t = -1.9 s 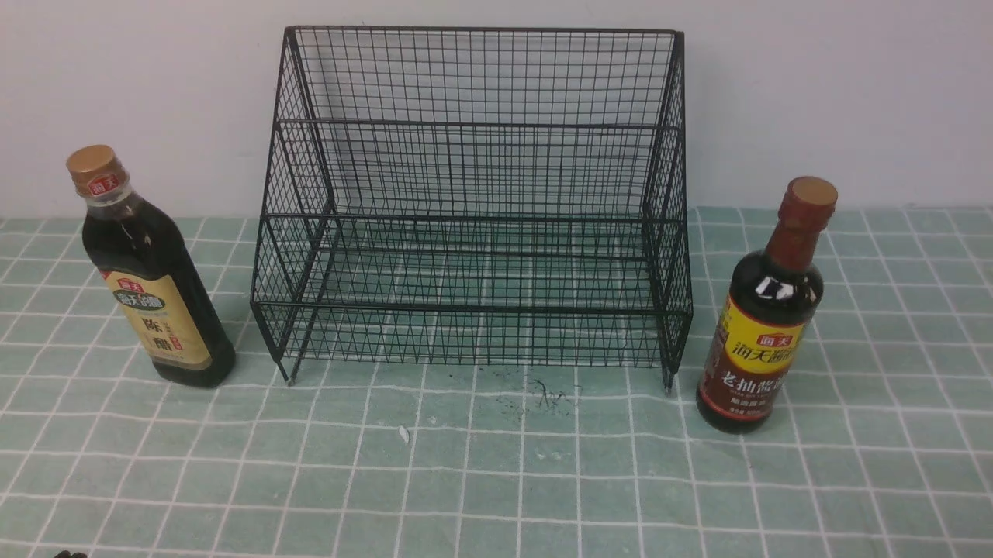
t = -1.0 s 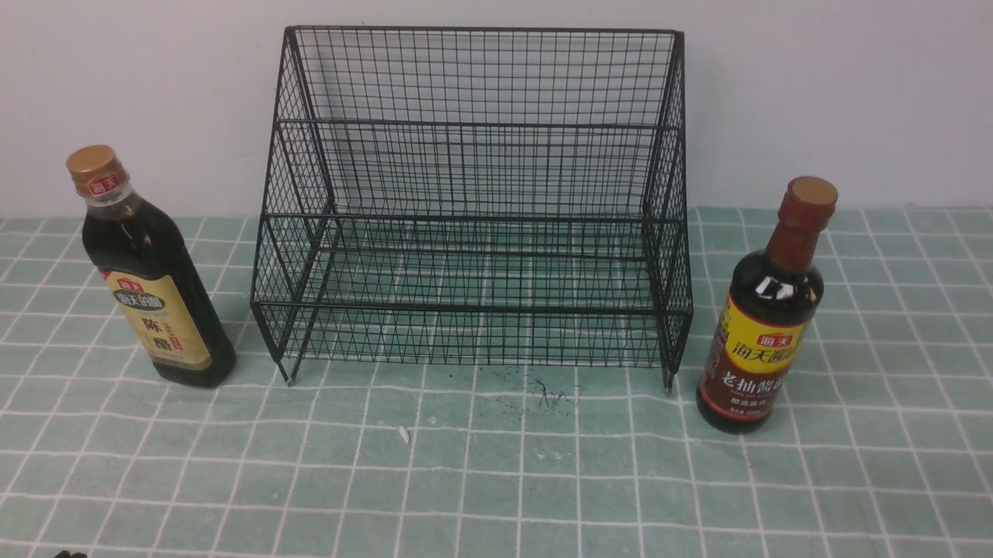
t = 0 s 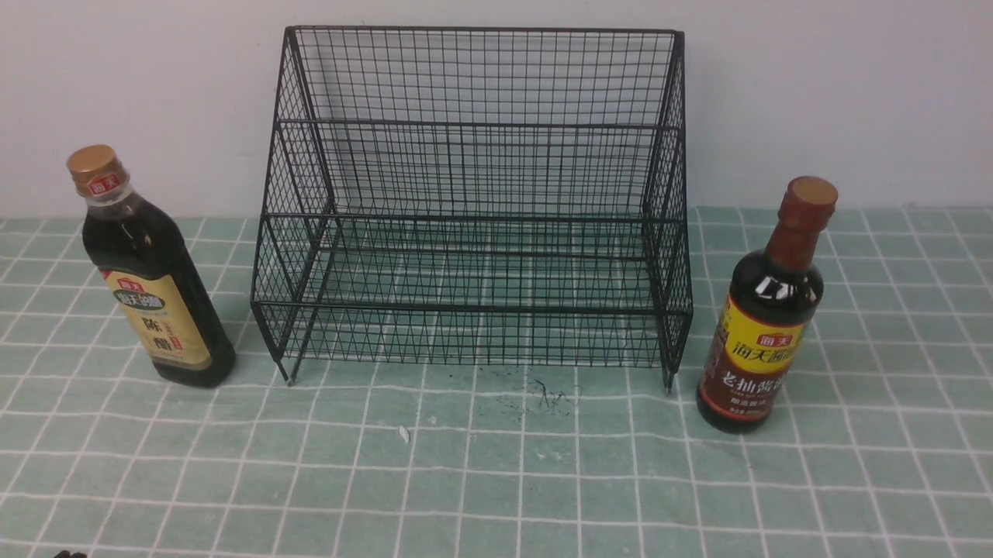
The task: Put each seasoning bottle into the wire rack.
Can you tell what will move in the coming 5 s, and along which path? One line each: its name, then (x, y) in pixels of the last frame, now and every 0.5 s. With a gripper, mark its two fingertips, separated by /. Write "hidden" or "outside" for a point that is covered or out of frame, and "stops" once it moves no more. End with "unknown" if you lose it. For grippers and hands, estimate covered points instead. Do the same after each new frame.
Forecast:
soy sauce bottle with yellow and maroon label: (766, 310) (766, 310) (771, 310) (846, 267) (743, 100) (662, 110) (641, 166) (608, 180) (619, 180) stops
robot's right gripper: outside (783, 198)/(868, 180) (776, 241)/(811, 233) (859, 157)/(901, 143) outside outside (626, 73)/(653, 65) outside outside outside outside

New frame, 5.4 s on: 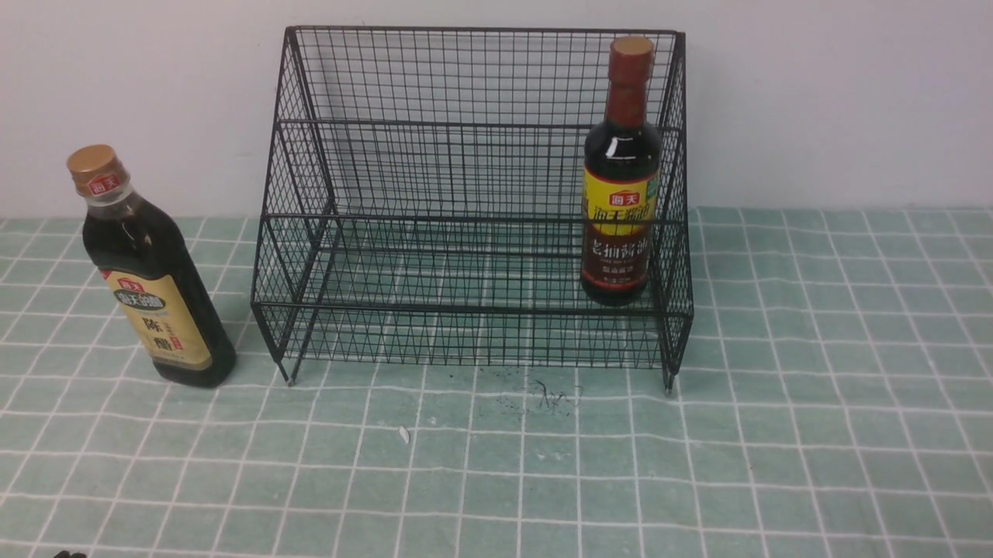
vinegar bottle with beige label and gold cap: (151, 274) (151, 274) (151, 274) (151, 274) (151, 274) (151, 274) (152, 273) (150, 277) (84, 163) (164, 101) (274, 74)
robot's left gripper: outside outside outside outside outside outside/(79, 106) (74, 151)/(147, 145) (77, 160)/(126, 155) outside outside outside

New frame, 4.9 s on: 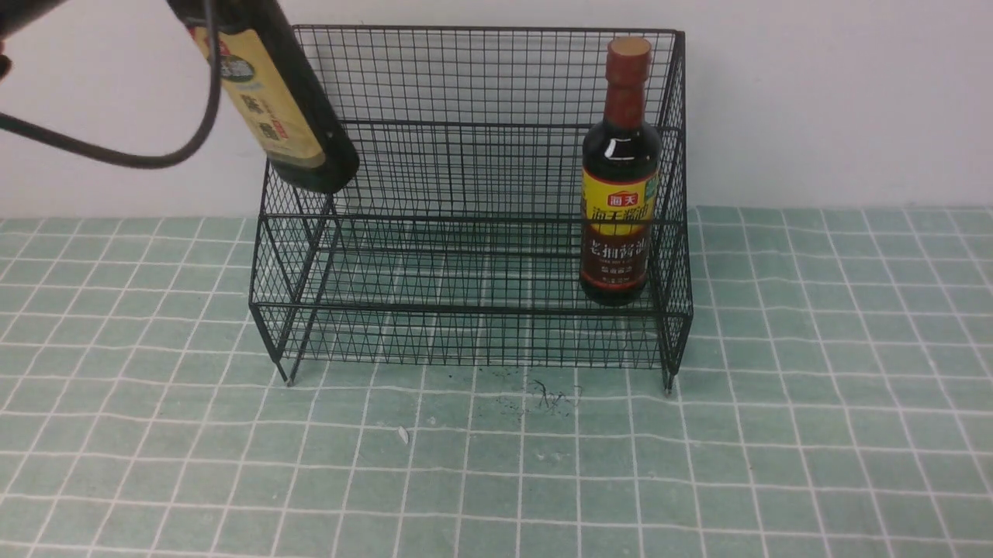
vinegar bottle with beige label and gold cap: (259, 67) (305, 114) (321, 172) (330, 174) stops
robot's left gripper: outside outside (270, 33)/(310, 32) outside outside outside (417, 47)/(417, 47) outside outside outside outside

